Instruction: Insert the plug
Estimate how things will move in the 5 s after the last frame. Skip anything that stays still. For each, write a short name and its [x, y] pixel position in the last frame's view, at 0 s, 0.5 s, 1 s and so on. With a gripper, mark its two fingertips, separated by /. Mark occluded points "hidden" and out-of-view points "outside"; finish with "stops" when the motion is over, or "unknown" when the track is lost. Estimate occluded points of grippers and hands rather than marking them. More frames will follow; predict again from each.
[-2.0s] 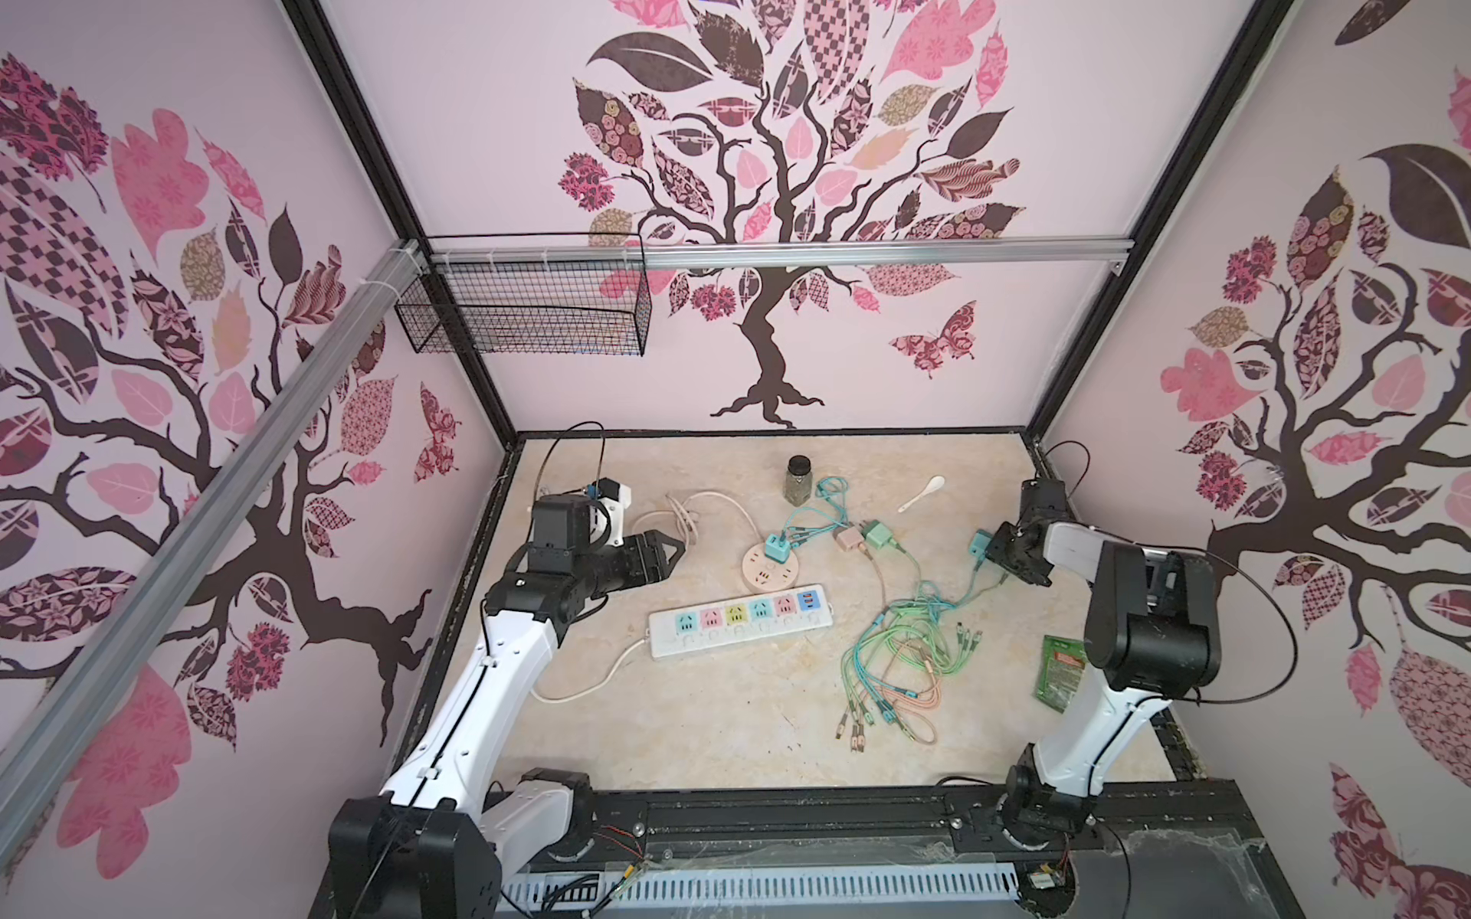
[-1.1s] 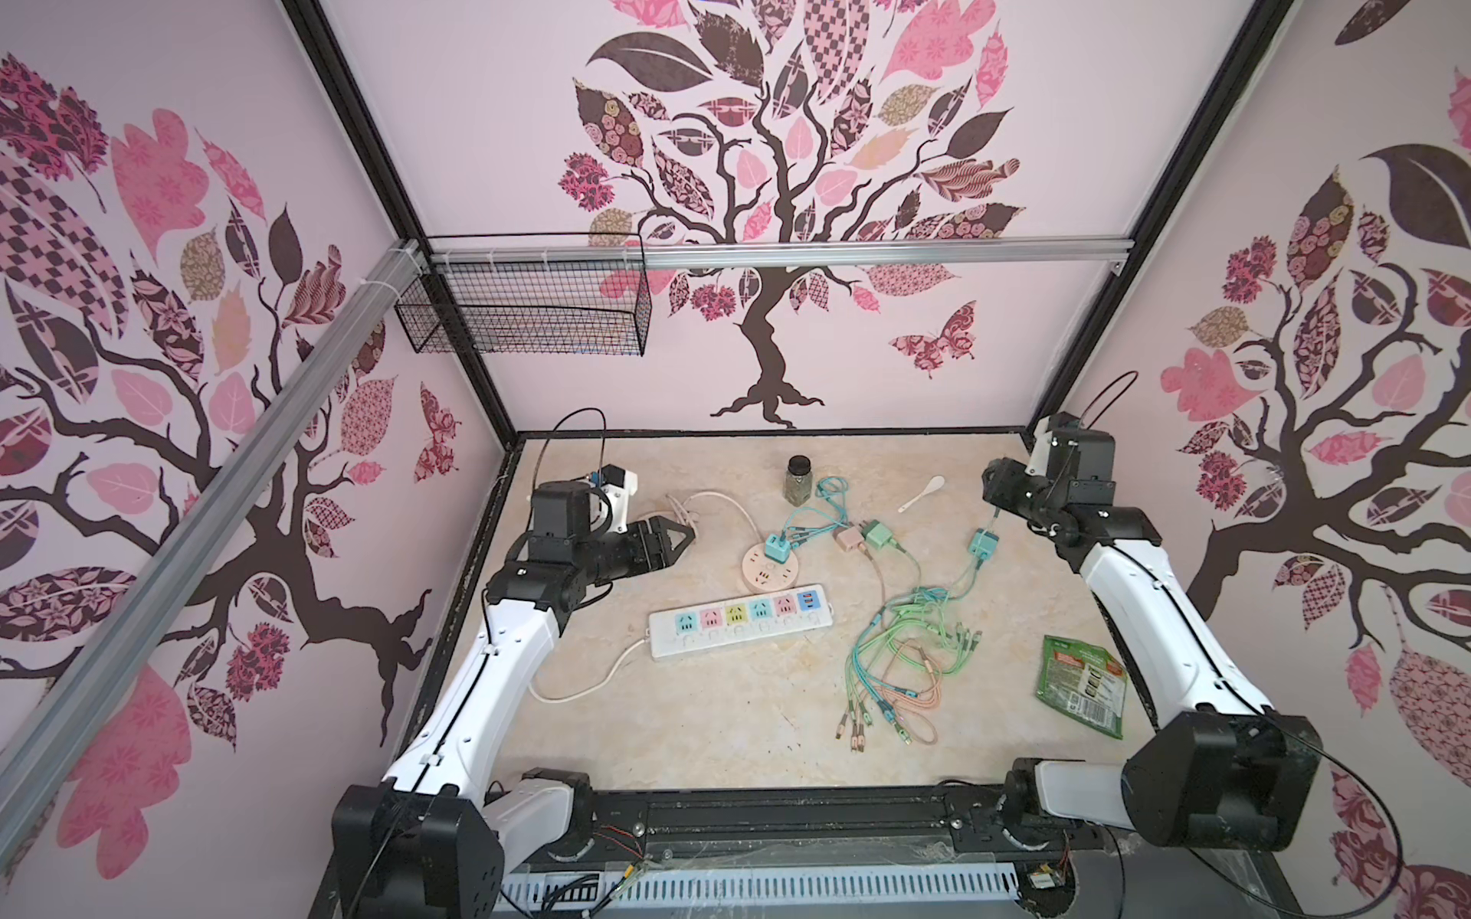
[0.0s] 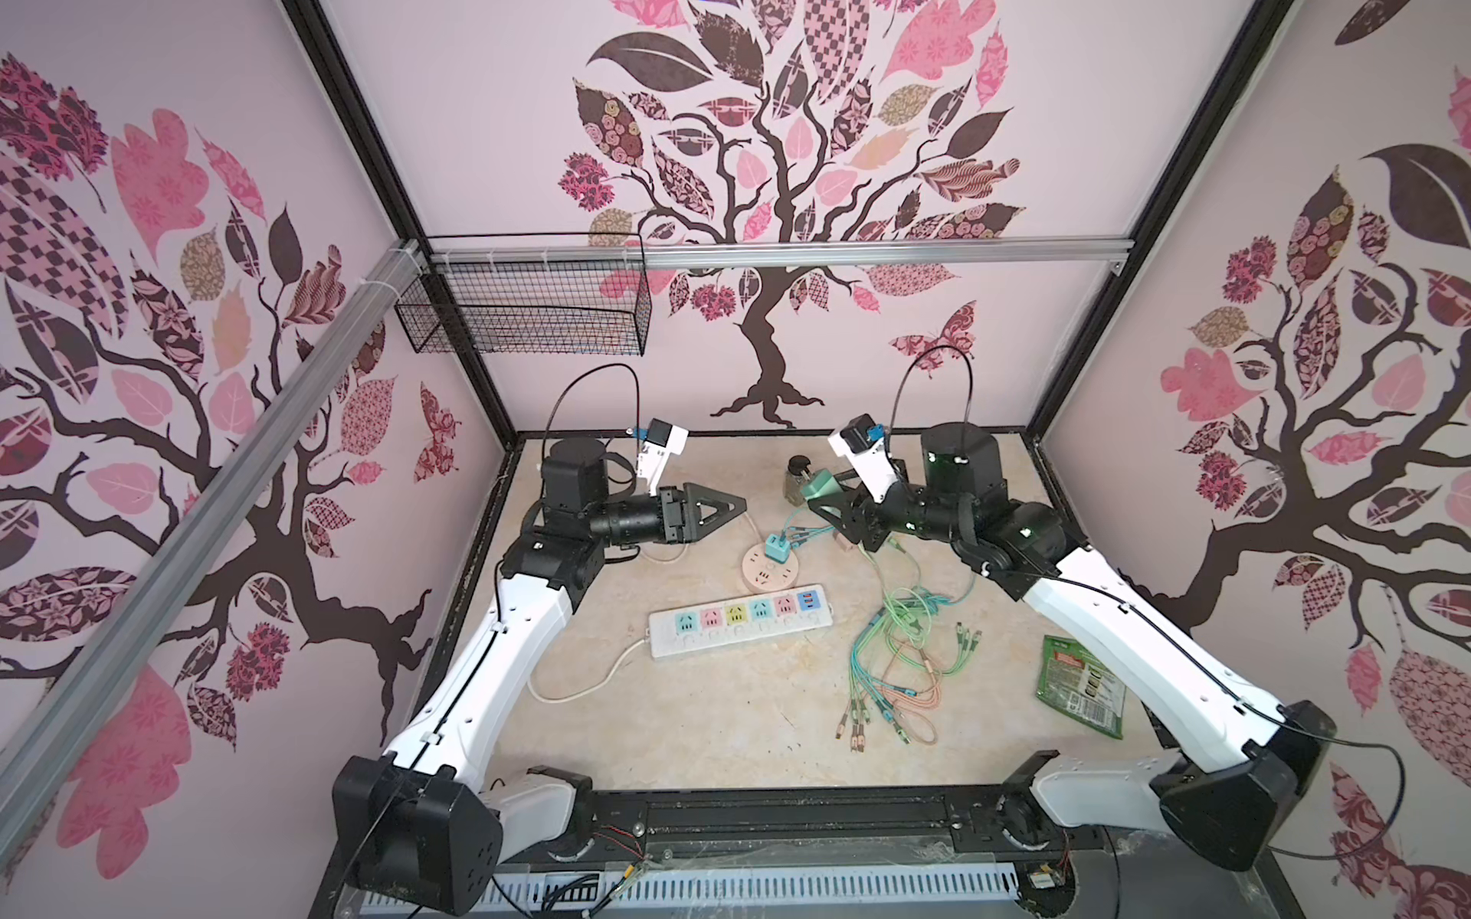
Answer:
light green charger plug: [821, 487] [788, 512] [769, 523] [765, 522] [768, 522] [768, 494] [779, 480] stops
robot's left gripper: [729, 508]/[745, 506] [747, 518]/[757, 516] [750, 521]/[759, 518] [754, 524]/[759, 522] [754, 524]/[758, 522] [754, 501]/[759, 499] [770, 486]/[773, 488] stops
robot's right gripper: [810, 503]/[826, 484] [774, 539]/[785, 515] [754, 540]/[764, 513] [750, 538]/[760, 510] [753, 547]/[769, 509] [795, 542]/[812, 512] [786, 522]/[790, 507] [798, 499]/[799, 488] [786, 479]/[785, 471] stops

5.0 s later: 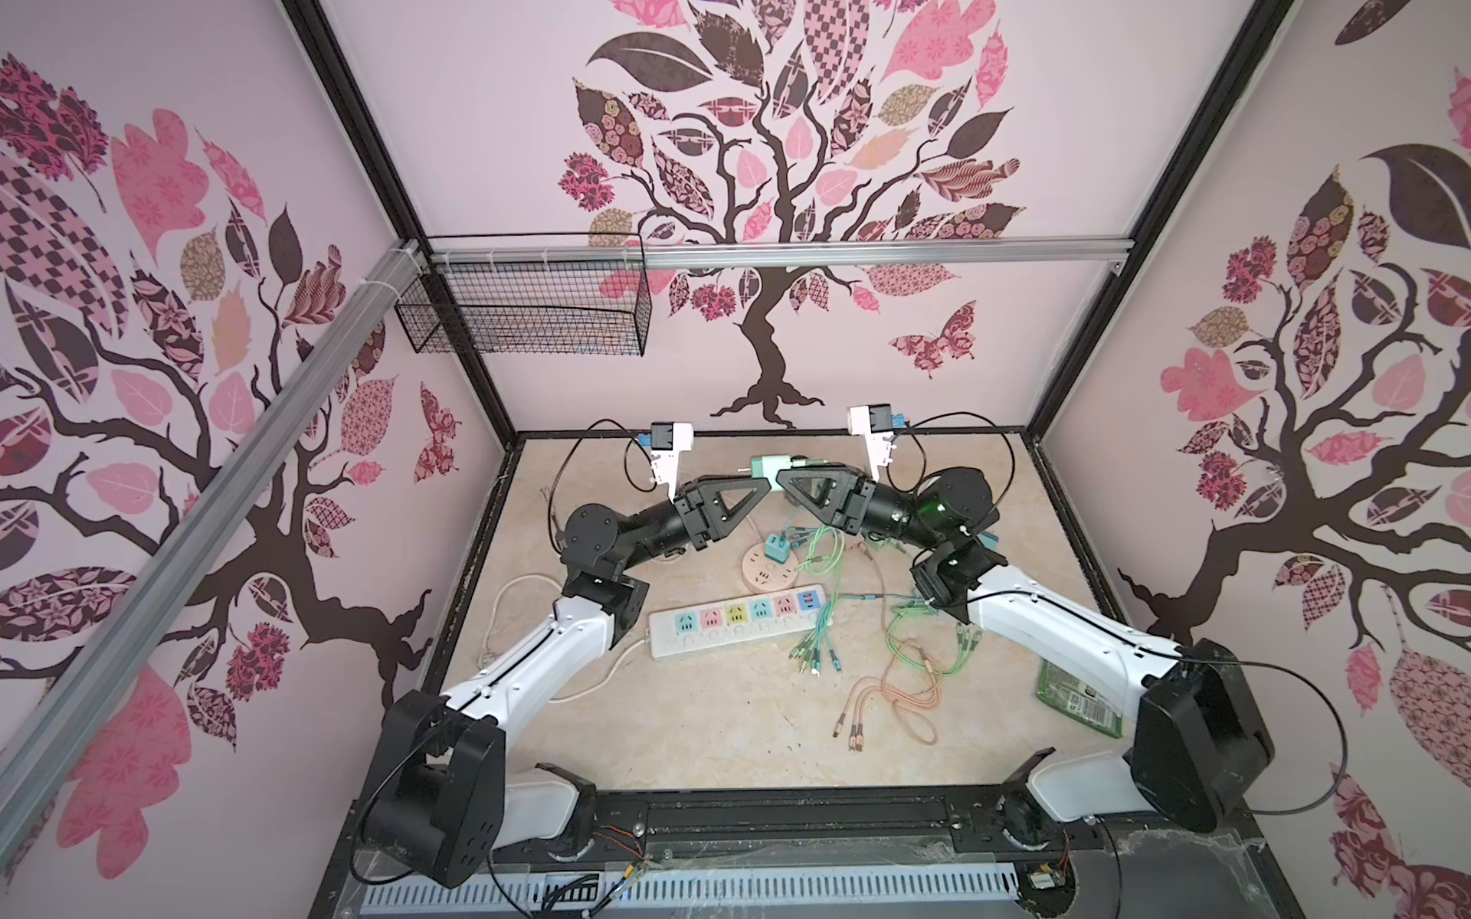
light green charger plug: [772, 471] [775, 473] [804, 437] [839, 456] [867, 495] [906, 459] [898, 446] [844, 465] [816, 459] [838, 437] [823, 485]
robot's left gripper: [767, 482]/[769, 485] [753, 512]/[766, 525] [718, 512]/[735, 525] [705, 515]/[729, 518] [691, 524]/[719, 521] [694, 531]/[722, 527] [694, 535]/[723, 531] [684, 547]/[715, 539] [685, 557]/[715, 547] [685, 557]/[715, 547] [697, 567]/[721, 557]
robot's right gripper: [777, 475]/[776, 472] [782, 474]/[786, 468] [812, 440]/[821, 432] [853, 450]/[863, 439] [864, 501]/[877, 494] [904, 472]/[921, 466] [909, 442]/[927, 434] [831, 471]/[843, 460] [806, 481]/[817, 471] [849, 410]/[861, 401] [820, 489]/[830, 482]

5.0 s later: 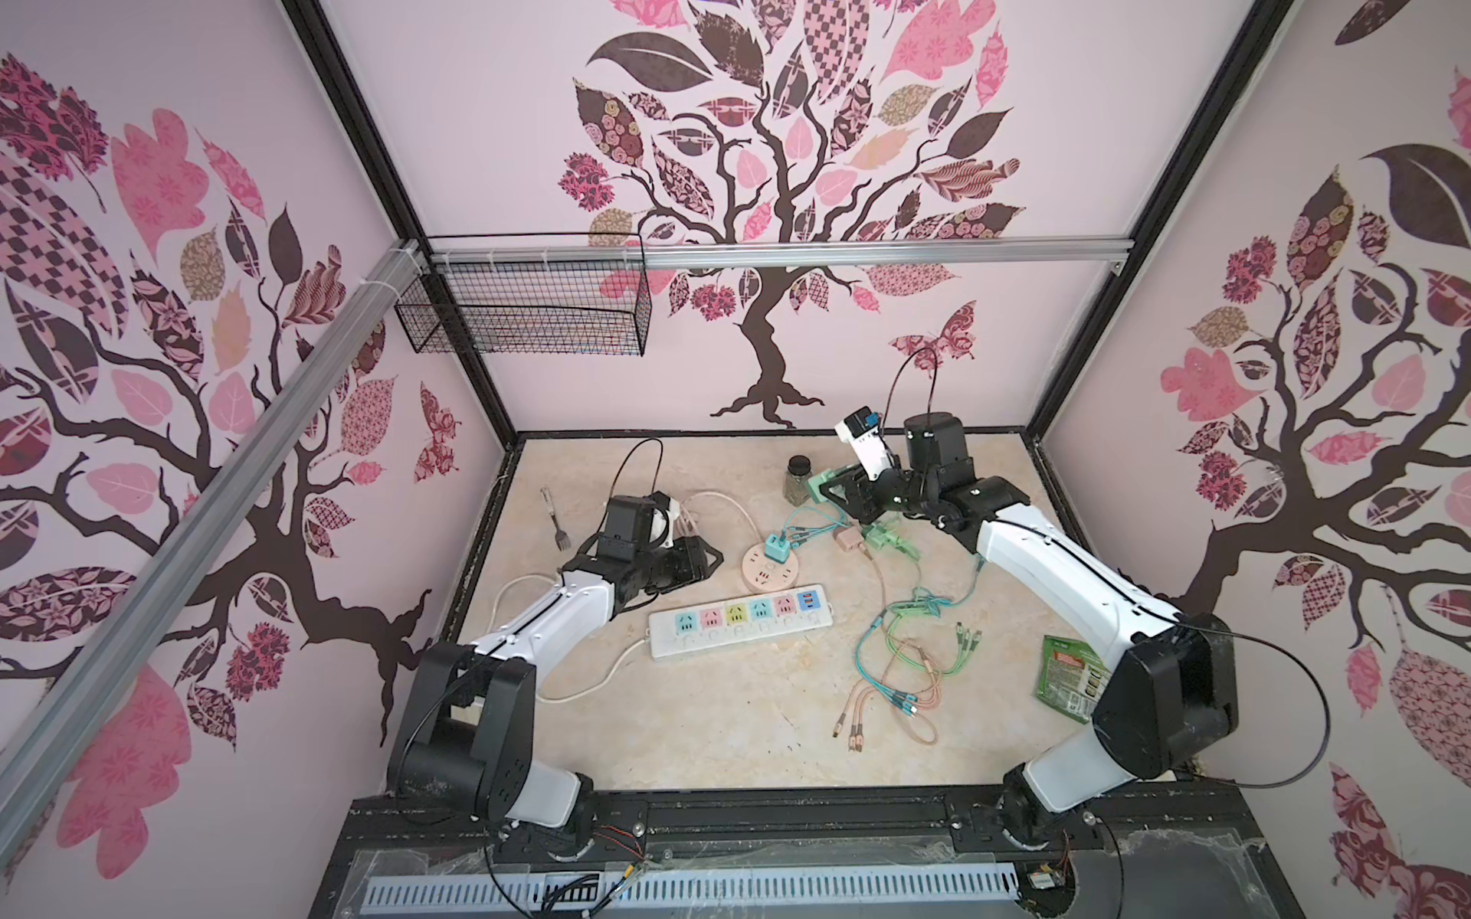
light green charger plug: [823, 485] [804, 526] [786, 547] [779, 550] [776, 554] [772, 554] [768, 556] stops
robot's left gripper: [697, 567]/[721, 557] [710, 564]/[730, 555] [721, 567]/[739, 560] stops
robot's right gripper: [820, 489]/[830, 482] [803, 533]/[811, 525] [787, 553]/[794, 544] [776, 561]/[783, 552] [768, 566]/[776, 557] stops

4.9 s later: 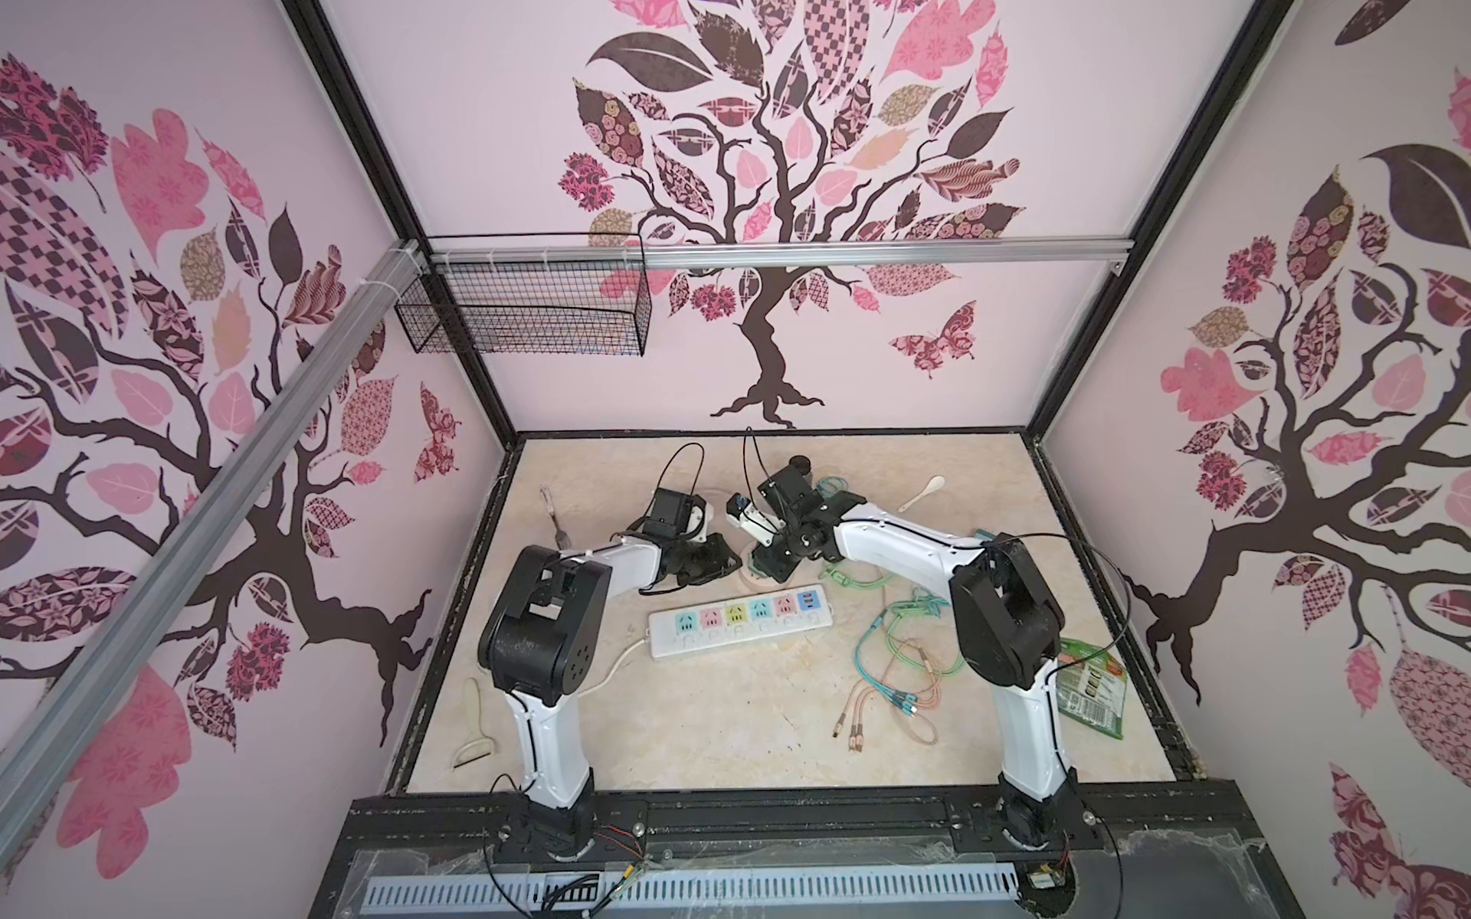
robot's right gripper: [759, 565]/[767, 555] [759, 567]/[767, 556] [759, 569]/[767, 558] [758, 566]/[767, 556] [763, 574]/[774, 561] [765, 586]/[782, 569] [767, 583]/[786, 565] [774, 591]/[791, 578] [831, 530]/[850, 527] [883, 543]/[900, 545] [896, 565]/[915, 569]

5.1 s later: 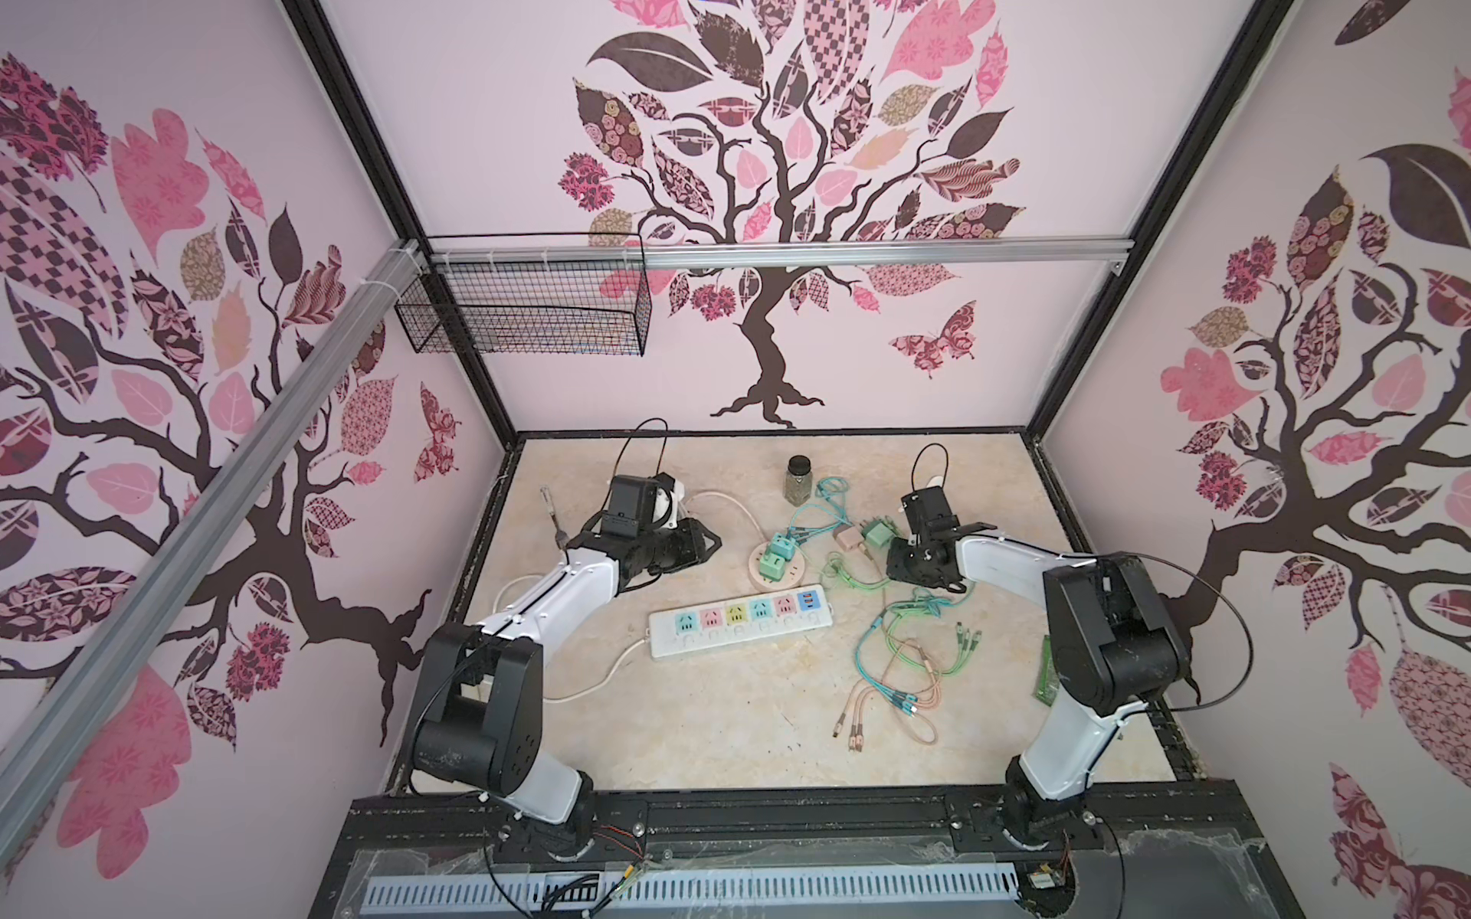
robot's left gripper: [704, 547]/[719, 541] [688, 537]/[708, 531] stops
robot's right gripper: [894, 567]/[912, 571] [895, 562]/[905, 565] [908, 551]/[910, 551] [895, 483]/[897, 484] [846, 460]/[847, 460] [834, 477]/[836, 478] [824, 484]/[837, 486] [852, 491]/[884, 491] [875, 538]/[902, 533] [852, 548]/[876, 542] [851, 557]/[873, 549]

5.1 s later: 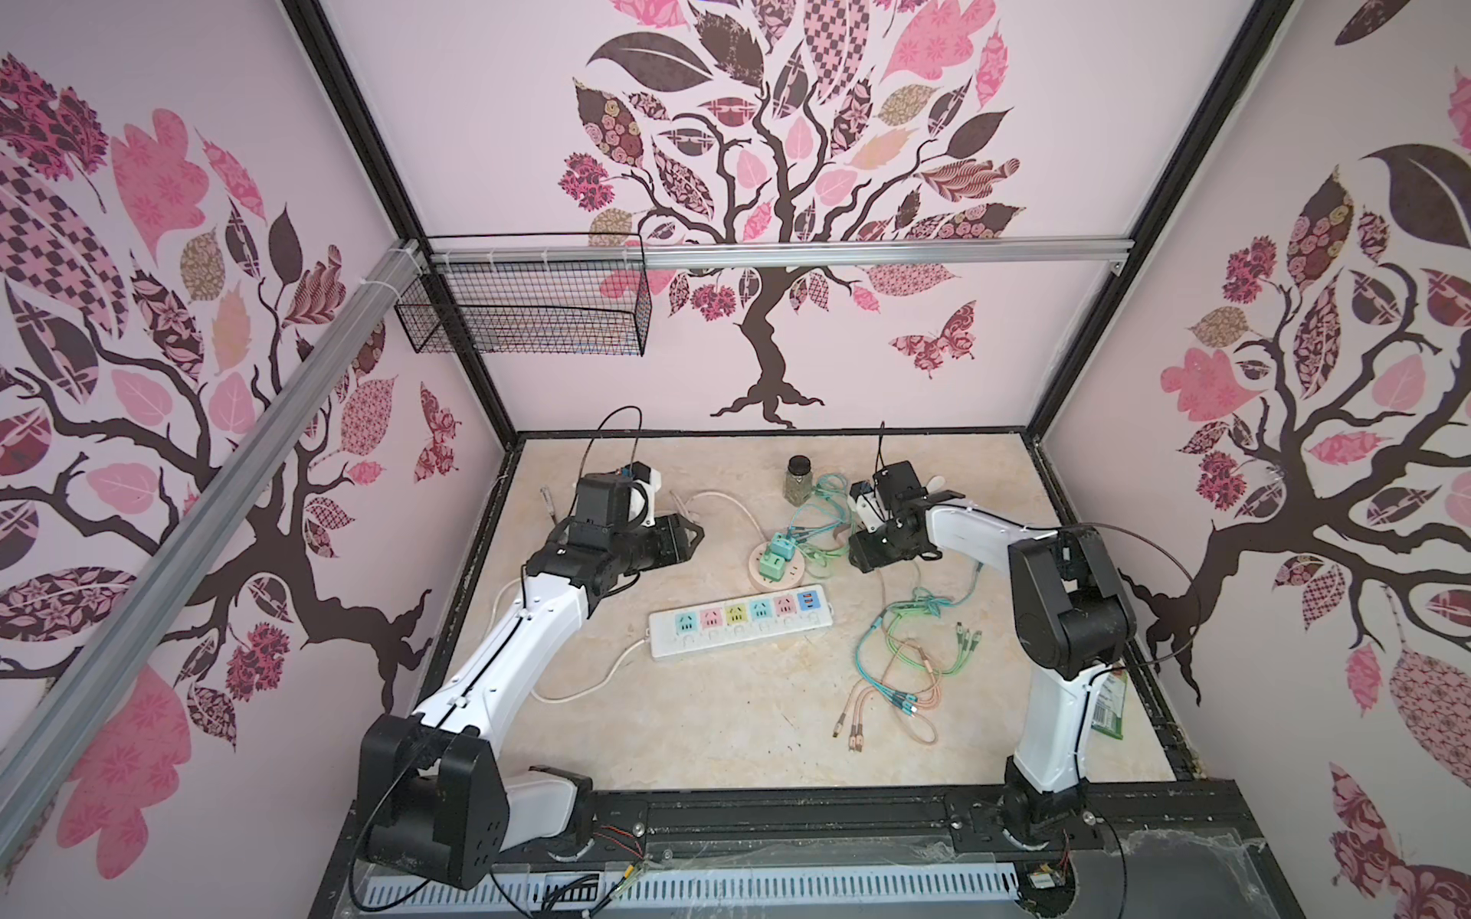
pink charger plug: [848, 538] hidden hidden hidden hidden hidden hidden [821, 508] [822, 420] [841, 421] [823, 478]
robot's left gripper: [680, 538]/[702, 532] [680, 538]/[702, 532] [680, 539]/[702, 533] [680, 539]/[702, 533] [680, 539]/[702, 533] [683, 538]/[705, 532] [686, 537]/[708, 531] [720, 536]/[740, 531] [723, 524]/[742, 521] [722, 520]/[742, 516] [747, 505]/[764, 504]
robot's right gripper: [850, 561]/[873, 553] [841, 555]/[868, 546] [835, 542]/[860, 533] [837, 542]/[861, 533] [848, 549]/[867, 543] [856, 556]/[875, 551] [843, 516]/[859, 512] [811, 523]/[823, 513] [815, 438]/[826, 423] [834, 441]/[844, 421] [798, 525]/[810, 503]

